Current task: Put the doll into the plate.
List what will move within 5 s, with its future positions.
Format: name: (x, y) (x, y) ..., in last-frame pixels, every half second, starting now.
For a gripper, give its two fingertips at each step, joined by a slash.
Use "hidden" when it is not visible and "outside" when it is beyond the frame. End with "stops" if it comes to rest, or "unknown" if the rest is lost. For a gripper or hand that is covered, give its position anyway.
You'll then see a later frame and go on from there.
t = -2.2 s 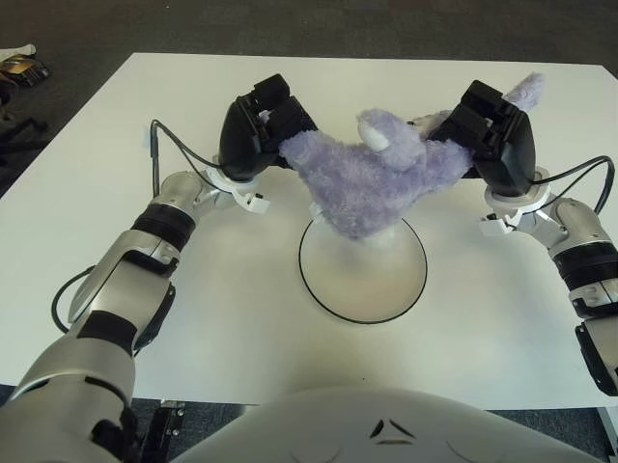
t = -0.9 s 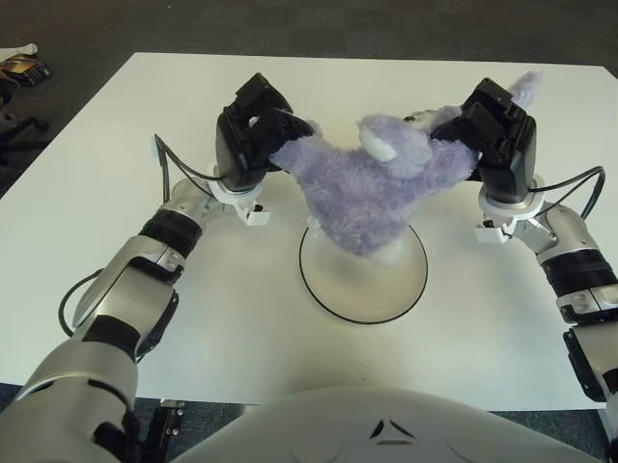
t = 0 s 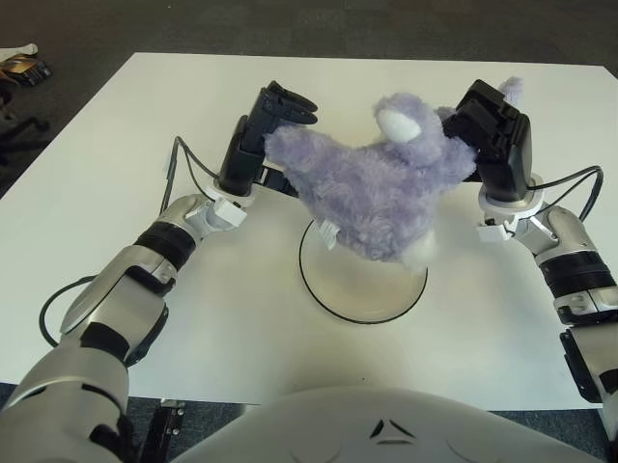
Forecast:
purple plush rabbit doll: (386, 174) (391, 162) (393, 161) (396, 159) (394, 162) (396, 160) (398, 160) (399, 163) (400, 168) stops
left gripper: (307, 193)/(317, 120) (311, 183)/(316, 94) (289, 175)/(308, 83) (267, 167)/(299, 73) (253, 170)/(307, 89) (264, 164)/(307, 97) (279, 173)/(312, 104) (291, 188)/(324, 114) (305, 198)/(339, 123) (316, 200)/(347, 130) (321, 192)/(345, 131)
right gripper: (449, 172)/(439, 127) (459, 162)/(446, 117) (458, 162)/(444, 118) (457, 162)/(441, 119) (455, 164)/(438, 123) (457, 164)/(440, 122) (456, 165)/(440, 122) (456, 165)/(441, 121) (455, 166)/(443, 120) (455, 167)/(445, 119) (457, 167)/(448, 118)

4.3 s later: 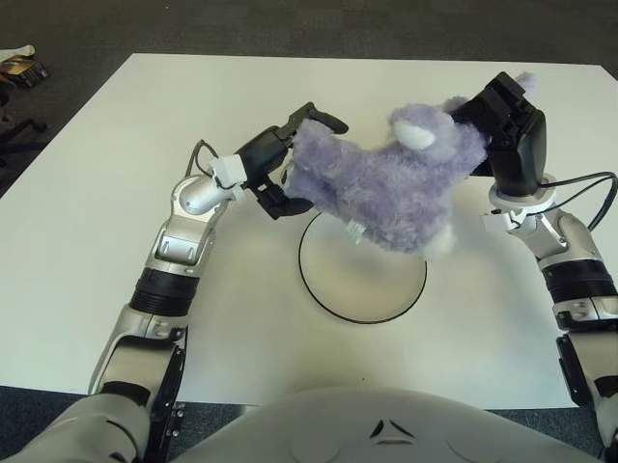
purple plush rabbit doll: (401, 171) (402, 170) (404, 169) (406, 168) (406, 169) (405, 162) (401, 152) (402, 146) (403, 146) (404, 151) (406, 157)
left gripper: (314, 204)/(348, 129) (319, 196)/(346, 130) (324, 188)/(344, 131) (328, 181)/(343, 133) (325, 180)/(341, 139) (322, 176)/(341, 141) (319, 169)/(340, 141) (320, 167)/(341, 139) (324, 171)/(342, 138) (326, 174)/(341, 131) (326, 175)/(340, 123)
right gripper: (455, 167)/(444, 120) (456, 167)/(447, 118) (458, 168)/(449, 117) (459, 168)/(451, 116) (459, 168)/(452, 116) (457, 170)/(454, 114) (455, 174)/(459, 112) (455, 175)/(461, 112) (455, 178)/(462, 113) (460, 174)/(460, 115) (467, 169)/(458, 117)

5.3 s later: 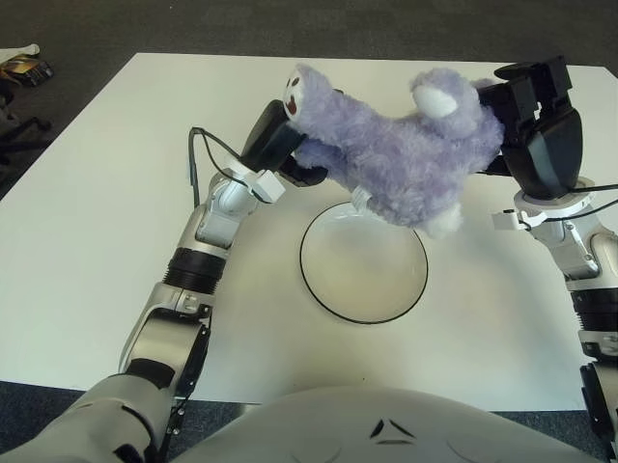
purple plush rabbit doll: (404, 148) (412, 139) (417, 132) (408, 148) (400, 172) (395, 189) (395, 189) (395, 189) (391, 192) stops
left gripper: (327, 171)/(344, 122) (327, 170)/(343, 123) (326, 167)/(341, 122) (325, 165)/(340, 125) (326, 163)/(341, 131) (326, 161)/(343, 136) (328, 159)/(345, 134) (327, 159)/(343, 133) (314, 164)/(332, 137) (308, 170)/(325, 144) (308, 171)/(326, 146)
right gripper: (463, 171)/(465, 96) (474, 182)/(467, 88) (483, 178)/(468, 76) (484, 170)/(469, 75) (484, 168)/(469, 75) (485, 168)/(469, 75) (490, 169)/(468, 79) (498, 175)/(460, 94) (496, 191)/(426, 136) (480, 203)/(417, 150) (463, 213)/(413, 159)

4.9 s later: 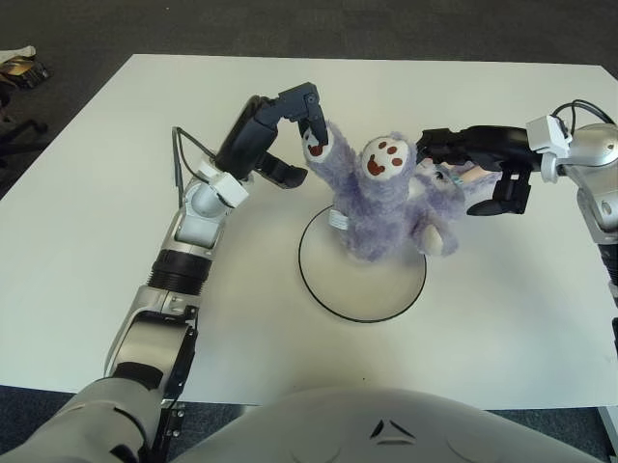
purple plush rabbit doll: (394, 195) (393, 195) (393, 196) (394, 196) (398, 197) (404, 196) (418, 197) (437, 202) (444, 199) stops
left gripper: (308, 171)/(325, 146) (309, 170)/(327, 145) (310, 171)/(328, 145) (312, 171)/(330, 146) (313, 170)/(331, 145) (313, 169)/(331, 144) (311, 165)/(329, 139) (310, 157)/(324, 130) (308, 150)/(320, 124) stops
right gripper: (466, 212)/(414, 160) (451, 215)/(407, 153) (438, 214)/(402, 150) (433, 211)/(399, 156) (433, 211)/(397, 159) (434, 210)/(395, 157) (442, 210)/(400, 164) (455, 205)/(417, 159) (462, 199)/(424, 150) (462, 197)/(424, 147) (461, 197)/(424, 145)

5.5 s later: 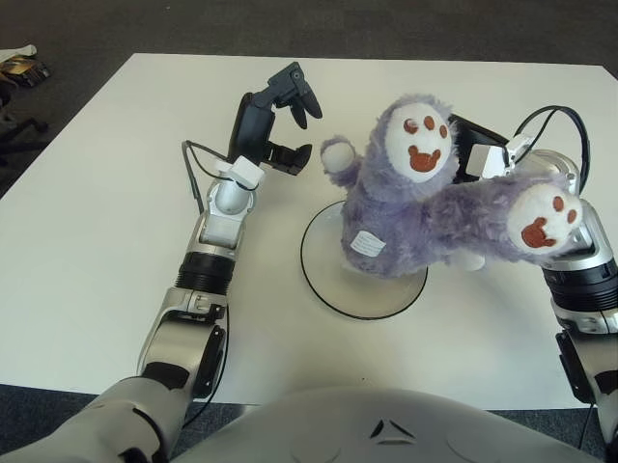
purple plush rabbit doll: (435, 192) (421, 191) (407, 192) (396, 200) (388, 207) (379, 213) (365, 223) (363, 226) (363, 230) (370, 235) (377, 237)
left gripper: (312, 144)/(321, 118) (314, 144)/(321, 118) (314, 145)/(322, 119) (313, 145)/(322, 119) (312, 144)/(321, 118) (311, 144)/(320, 118) (312, 144)/(321, 117) (312, 143)/(321, 116) (312, 141)/(320, 115) (310, 139)/(319, 112) (305, 130)/(314, 104)
right gripper: (447, 196)/(410, 144) (434, 196)/(397, 144) (421, 198)/(384, 147) (411, 202)/(374, 151) (407, 205)/(366, 153) (404, 209)/(360, 155) (399, 215)/(359, 157) (399, 215)/(360, 159) (401, 215)/(362, 160) (411, 213)/(370, 159) (427, 203)/(387, 144)

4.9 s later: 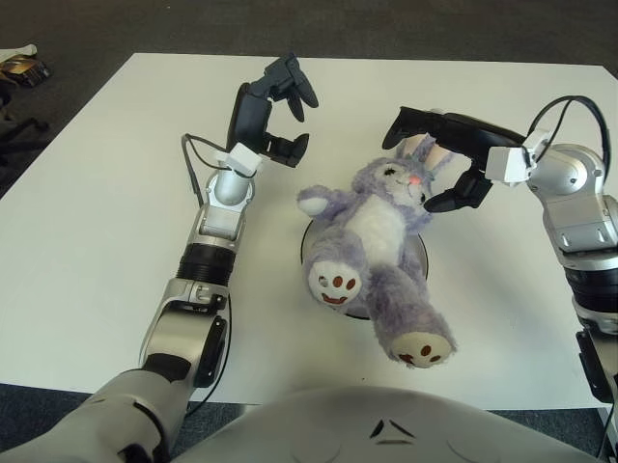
left gripper: (308, 133)/(317, 107) (295, 117)/(301, 90) (291, 116)/(296, 91) (289, 113)/(293, 90) (287, 113)/(292, 92) (283, 114)/(289, 97) (277, 116)/(285, 105) (273, 121)/(281, 113) (272, 132)/(279, 123) (277, 148)/(282, 136) (275, 156)/(280, 144)
right gripper: (424, 206)/(383, 149) (437, 188)/(402, 124) (455, 170)/(419, 106) (461, 159)/(446, 95) (466, 138)/(475, 87) (475, 133)/(489, 99) (483, 141)/(493, 121) (489, 150)/(491, 143) (489, 160)/(477, 165) (481, 172)/(484, 164) (478, 178)/(479, 172)

